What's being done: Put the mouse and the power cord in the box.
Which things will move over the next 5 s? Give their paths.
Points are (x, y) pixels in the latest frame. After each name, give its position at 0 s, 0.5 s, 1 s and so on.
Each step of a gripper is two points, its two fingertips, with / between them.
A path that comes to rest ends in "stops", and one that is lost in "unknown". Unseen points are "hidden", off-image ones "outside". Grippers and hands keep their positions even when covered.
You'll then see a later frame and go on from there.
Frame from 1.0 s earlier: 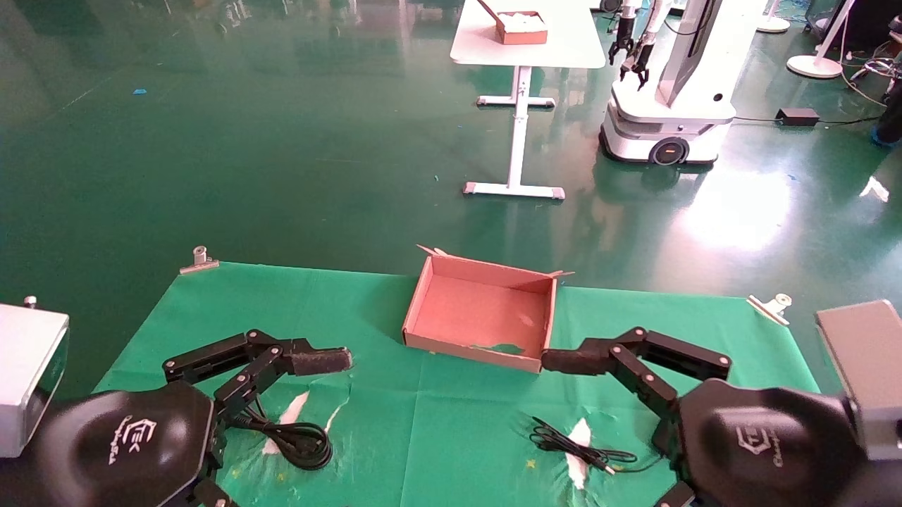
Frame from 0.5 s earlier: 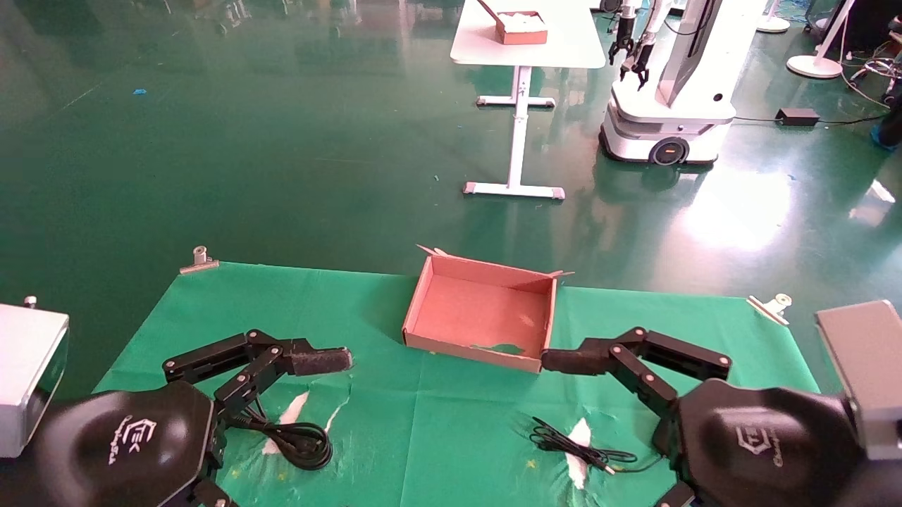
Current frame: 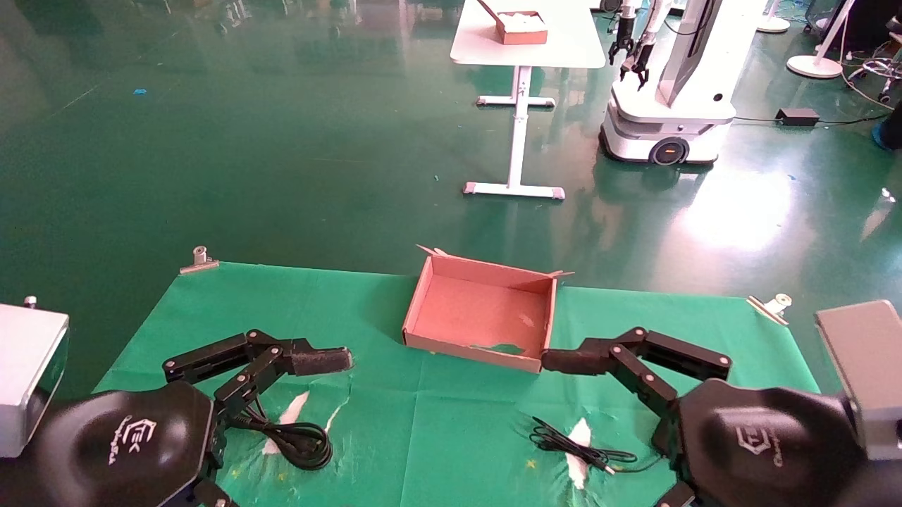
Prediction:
black wired mouse: (679, 428) (679, 428) (679, 428) (679, 428) (679, 428) (679, 428) (679, 428) (679, 428) hidden hidden (658, 365)
coiled black power cord: (278, 434) (278, 434) (278, 434) (278, 434) (278, 434) (278, 434) (278, 434) (278, 434) (282, 432) (285, 430) (358, 320)
robot's left gripper: (339, 505)/(338, 379) outside/(347, 445) outside/(294, 447) (258, 466)/(282, 408) (251, 451)/(273, 397) (249, 454)/(271, 401) (253, 458)/(274, 406) (257, 451)/(274, 412) (264, 440)/(271, 423) (270, 433)/(273, 425) (351, 330)/(350, 322)
robot's right gripper: (550, 483)/(558, 362) (574, 506)/(579, 395) outside/(618, 431) (605, 467)/(601, 405) (590, 465)/(587, 406) (595, 463)/(592, 406) (598, 458)/(596, 403) (594, 452)/(592, 410) (590, 440)/(589, 422) (588, 423)/(588, 418) (614, 275)/(616, 271)

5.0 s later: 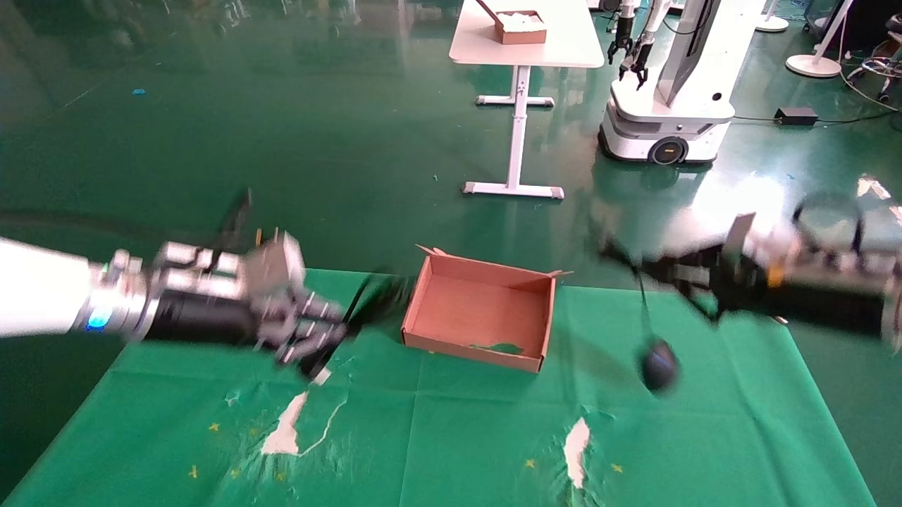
black wired mouse: (658, 365) (476, 275) (486, 317) (486, 324) (485, 331) stops
coiled black power cord: (358, 320) (390, 137) (351, 197) (425, 247) (499, 297) (495, 237) (496, 317) stops
robot's left gripper: (351, 330)/(350, 322) (371, 187)/(367, 180) (350, 228)/(349, 220) (417, 288)/(417, 280) (463, 284)/(464, 277) (468, 245)/(469, 237) (473, 296)/(472, 276) (477, 355)/(465, 312) (454, 391)/(433, 326) (388, 447)/(375, 350) outside/(333, 382)
robot's right gripper: (614, 275)/(616, 271) (522, 234)/(524, 231) (513, 260)/(516, 256) (575, 184)/(585, 169) (684, 116)/(716, 71) (693, 100)/(738, 35) (676, 117)/(721, 49) (646, 173)/(684, 105) (608, 255)/(637, 181) (569, 383)/(585, 287) (547, 506)/(553, 378)

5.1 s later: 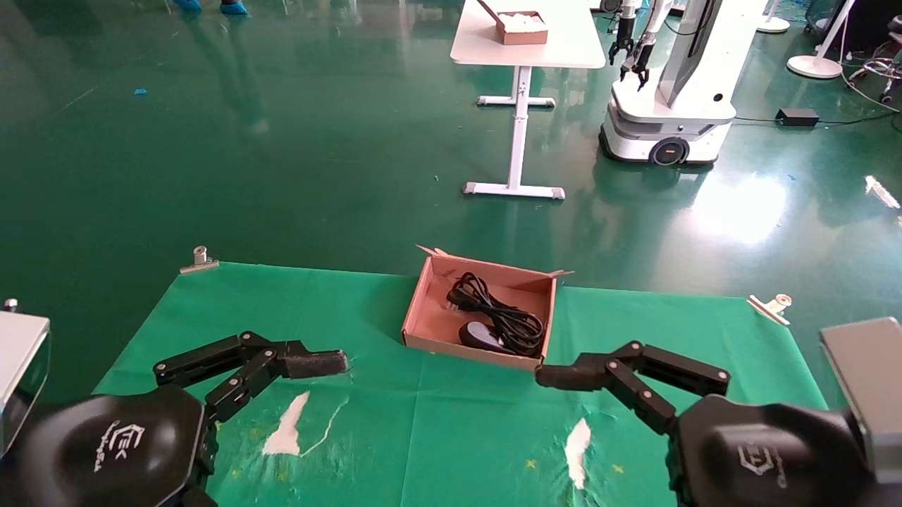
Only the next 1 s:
robot's right gripper: outside/(552, 380) (550, 491)/(556, 367) (550, 485)/(557, 363)

